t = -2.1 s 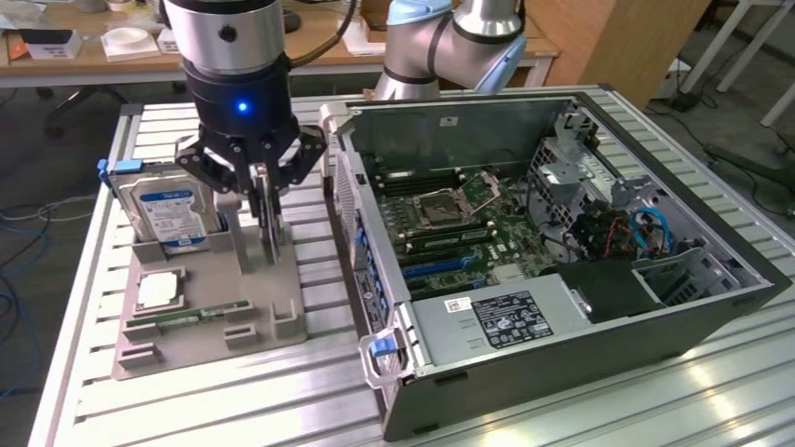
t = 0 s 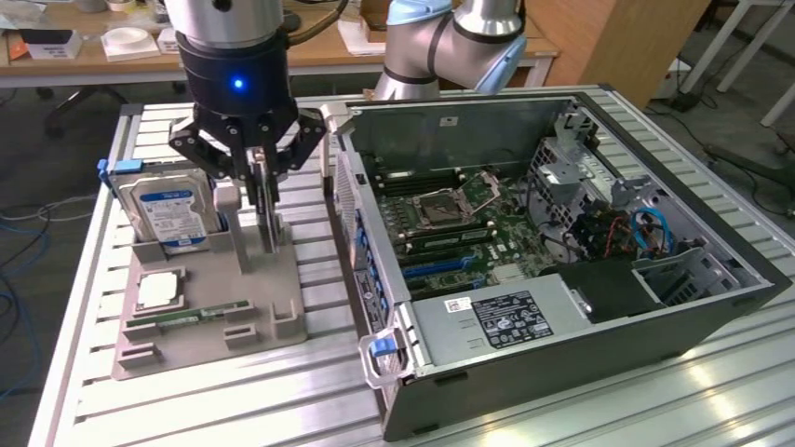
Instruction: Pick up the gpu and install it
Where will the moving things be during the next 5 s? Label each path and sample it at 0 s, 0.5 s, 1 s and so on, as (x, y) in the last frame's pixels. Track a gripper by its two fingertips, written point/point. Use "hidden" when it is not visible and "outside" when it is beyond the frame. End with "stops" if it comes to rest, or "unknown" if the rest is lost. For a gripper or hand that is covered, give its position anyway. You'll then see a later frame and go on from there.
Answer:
graphics card with metal bracket: (265, 205) (264, 201) (263, 197) (262, 192) (261, 188) (261, 185) (260, 181) (259, 178) (258, 175) stops
gripper: (255, 214)/(237, 215) (255, 210)/(236, 212) (254, 207)/(236, 209) (254, 204)/(235, 205) (254, 201)/(235, 202) (253, 197)/(234, 199) (253, 194)/(234, 196) (253, 191)/(233, 193) (252, 189)/(233, 190) stops

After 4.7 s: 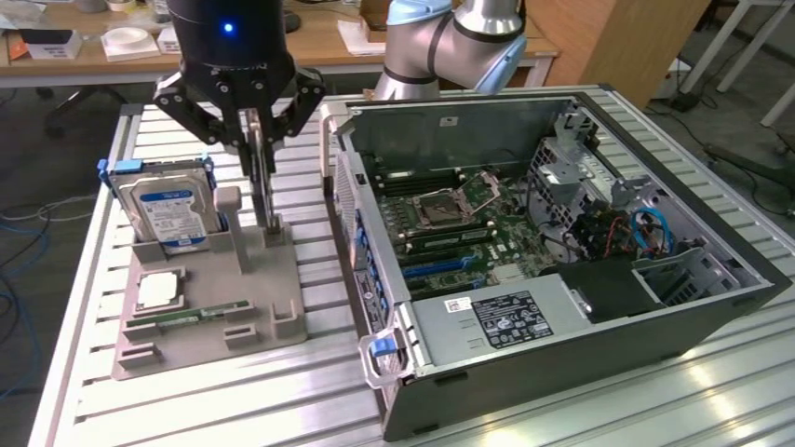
graphics card with metal bracket: (257, 171) (257, 168) (256, 165) (256, 163) (256, 163) (256, 163) (256, 162) (256, 159) (255, 156) (254, 151) (254, 148)
gripper: (252, 185)/(232, 187) (252, 183)/(232, 184) (251, 180)/(231, 181) (251, 178)/(231, 180) (251, 179)/(231, 180) (252, 182)/(231, 184) (252, 184)/(231, 185) (251, 181)/(231, 183) (251, 178)/(230, 179) (251, 174)/(230, 175) (250, 170)/(229, 171)

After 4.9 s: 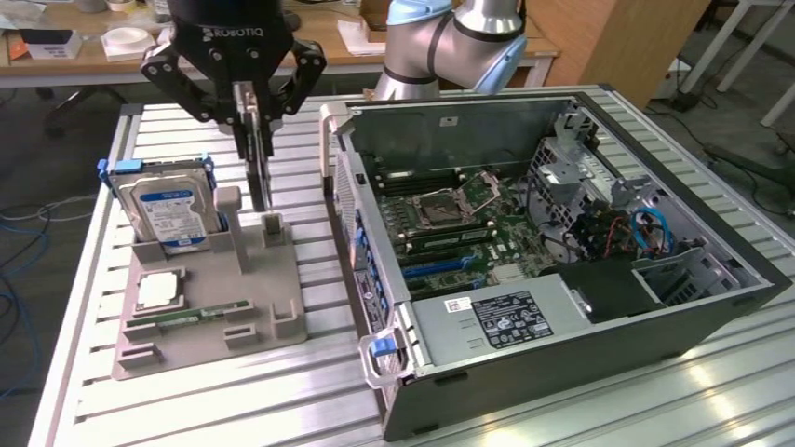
graphics card with metal bracket: (253, 148) (257, 147) (260, 147) (265, 146) (272, 145) (276, 145) (281, 145) (286, 145) (292, 144) stops
gripper: (250, 170)/(229, 171) (250, 169)/(229, 171) (253, 169)/(232, 171) (262, 169)/(241, 170) (269, 168)/(248, 170) (272, 168)/(252, 169) (277, 168)/(256, 169) (282, 168)/(261, 169) (288, 167)/(268, 168) stops

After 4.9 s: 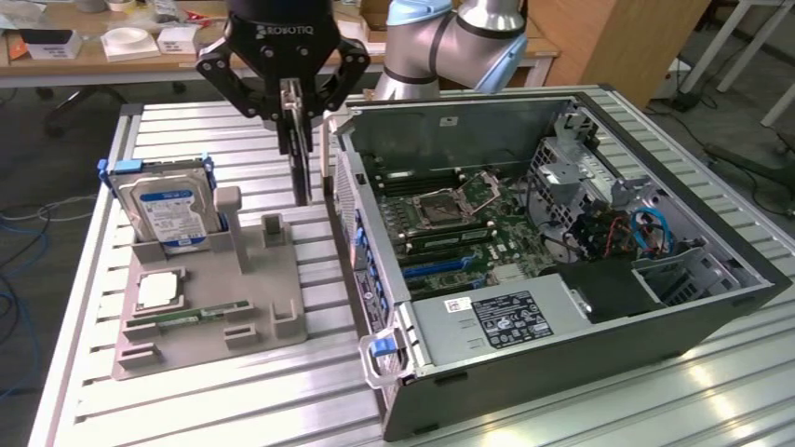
graphics card with metal bracket: (297, 144) (302, 143) (308, 143) (316, 142) (325, 142) (331, 141) (335, 140) (342, 140) (348, 140) (357, 139) (365, 139)
gripper: (293, 167)/(273, 168) (296, 167)/(276, 168) (306, 166)/(287, 167) (316, 165)/(296, 166) (324, 165)/(304, 166) (329, 165)/(310, 166) (333, 164)/(315, 166) (339, 164)/(320, 165) (346, 164)/(327, 165) (354, 163)/(336, 164) (362, 163)/(344, 164)

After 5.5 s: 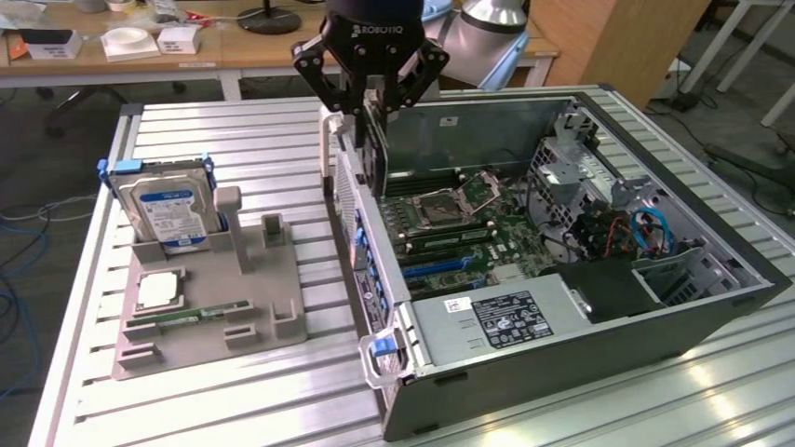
graphics card with metal bracket: (373, 139) (379, 139) (385, 138) (391, 138) (398, 137) (406, 137) (414, 136) (422, 136) (429, 135) (435, 135) (442, 135)
gripper: (370, 163)/(352, 163) (377, 162)/(359, 163) (383, 162)/(366, 163) (390, 161)/(372, 162) (397, 161)/(380, 162) (405, 161)/(389, 161) (413, 160)/(397, 161) (421, 160)/(404, 160) (428, 159)/(412, 160) (435, 159)/(419, 160) (442, 158)/(426, 159)

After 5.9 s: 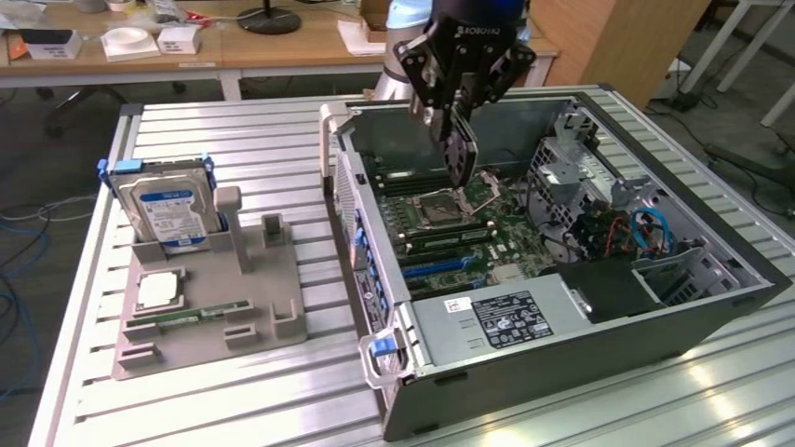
graphics card with metal bracket: (453, 134) (459, 134) (464, 133) (469, 133) (474, 133) (480, 132) (485, 132) (501, 130) (507, 129) (512, 129) (517, 129)
gripper: (453, 158)/(438, 158) (458, 157)/(443, 158) (464, 157)/(449, 158) (470, 157)/(455, 157) (476, 156)/(461, 157) (481, 156)/(466, 157) (486, 156)/(472, 157) (495, 155)/(481, 156) (506, 155)/(492, 155) (511, 154)/(498, 155) (516, 154)/(502, 155)

